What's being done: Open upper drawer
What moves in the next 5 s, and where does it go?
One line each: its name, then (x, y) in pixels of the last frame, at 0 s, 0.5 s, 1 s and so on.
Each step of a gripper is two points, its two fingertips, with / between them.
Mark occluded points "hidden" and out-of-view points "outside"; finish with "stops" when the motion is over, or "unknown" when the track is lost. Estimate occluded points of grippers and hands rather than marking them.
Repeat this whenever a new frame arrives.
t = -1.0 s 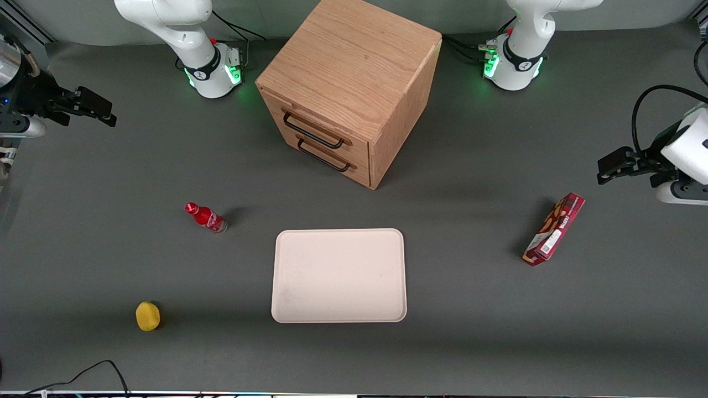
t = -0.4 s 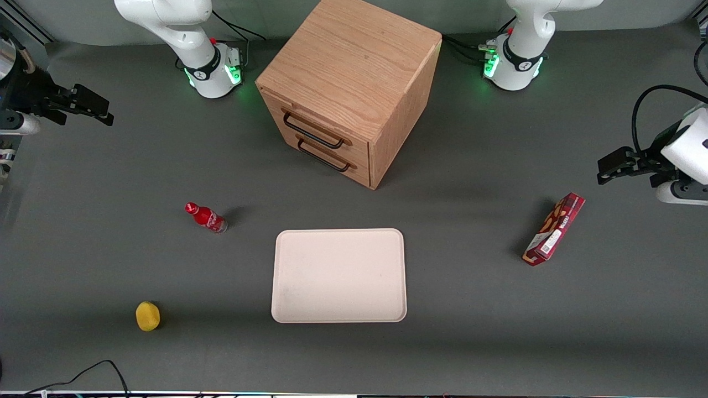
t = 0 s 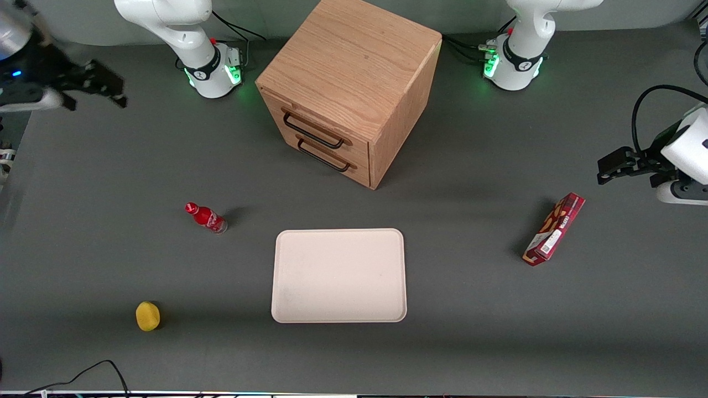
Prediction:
gripper: (77, 108)/(123, 105) (172, 97)/(216, 82) (238, 129)/(268, 98) (264, 149)/(283, 113) (287, 156)/(305, 124) (293, 159)/(310, 129) (297, 158)/(315, 128) (297, 160)/(315, 131) (296, 161)/(314, 133) (292, 166)/(310, 137) (284, 174)/(303, 146)

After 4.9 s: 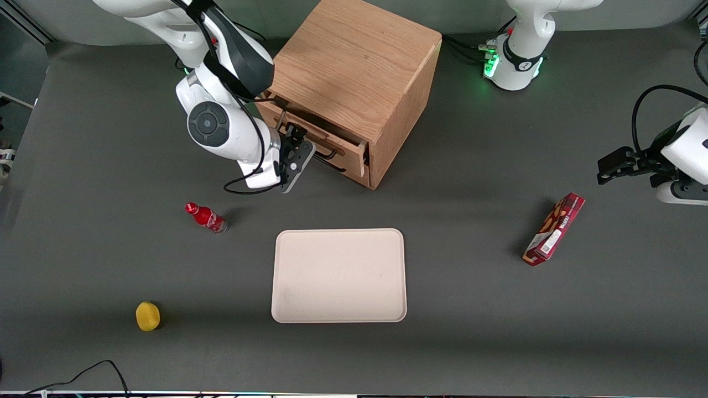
wooden upper drawer with black handle: (336, 95) (328, 108) (322, 118) (316, 126) (311, 135) (306, 143) (301, 152) (294, 163) stops
gripper: (285, 173)/(304, 144) (277, 186)/(296, 157) (271, 196)/(291, 168) (265, 203)/(284, 174) (258, 214)/(277, 186) (251, 221)/(271, 192) (244, 230)/(264, 201) (234, 238)/(253, 208) (224, 235)/(245, 202) (189, 204)/(221, 172) (133, 132)/(183, 126)

